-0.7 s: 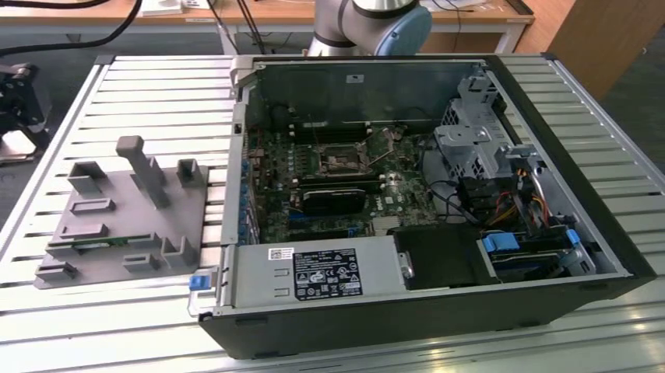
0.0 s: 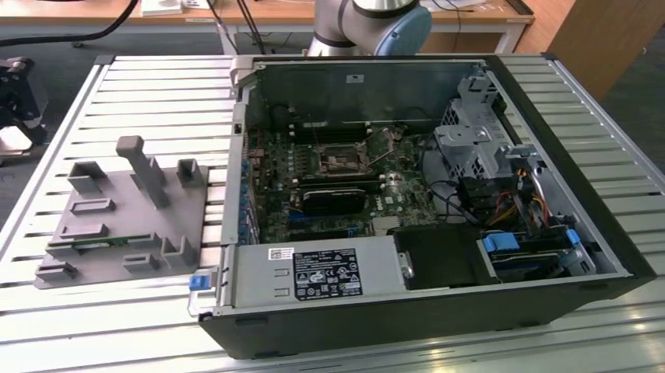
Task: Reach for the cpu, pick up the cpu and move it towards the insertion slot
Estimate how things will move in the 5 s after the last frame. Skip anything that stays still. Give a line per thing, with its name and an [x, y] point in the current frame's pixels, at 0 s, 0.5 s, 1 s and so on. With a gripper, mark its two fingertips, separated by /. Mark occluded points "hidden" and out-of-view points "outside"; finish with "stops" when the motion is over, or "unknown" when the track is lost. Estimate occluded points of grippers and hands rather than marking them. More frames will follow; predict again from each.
silver cpu chip: [9, 141] [7, 137] [5, 134] [2, 132] [0, 128] [0, 126] [0, 122] [0, 118] hidden hidden hidden
gripper: [42, 136]/outside [39, 133]/outside [37, 131]/outside [35, 128]/outside [32, 125]/outside [29, 122]/outside [25, 116]/outside [19, 110]/outside [11, 100]/outside [2, 90]/outside [9, 88]/outside

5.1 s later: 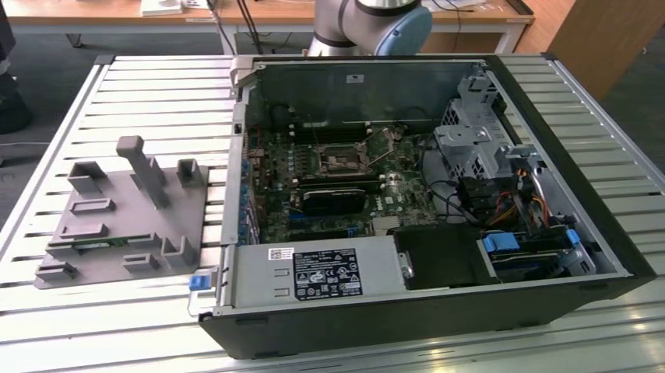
silver cpu chip: hidden hidden hidden [11, 92] [20, 92] [30, 92] [42, 92] [56, 91] [71, 90] [88, 89] [105, 87]
gripper: [12, 88]/outside [22, 88]/outside [32, 88]/outside [44, 87]/outside [54, 87]/[6, 89] [65, 87]/[17, 89] [77, 87]/[30, 89] [90, 86]/[43, 88] [104, 85]/[58, 88] [120, 85]/[75, 87] [137, 83]/[93, 85]

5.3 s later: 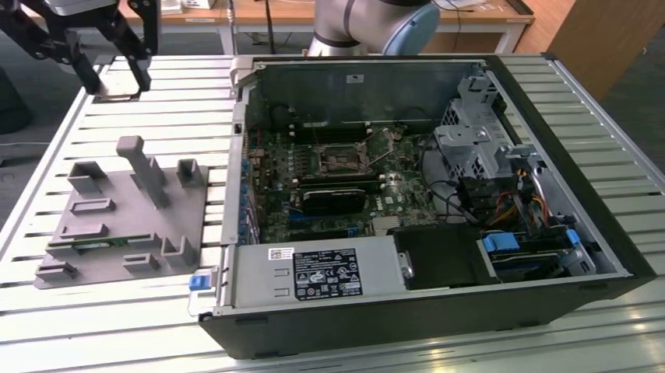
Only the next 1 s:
silver cpu chip: [116, 86] [134, 83] [148, 82]
gripper: [147, 82]/[104, 84] [164, 80]/[121, 82] [180, 77]/[138, 79]

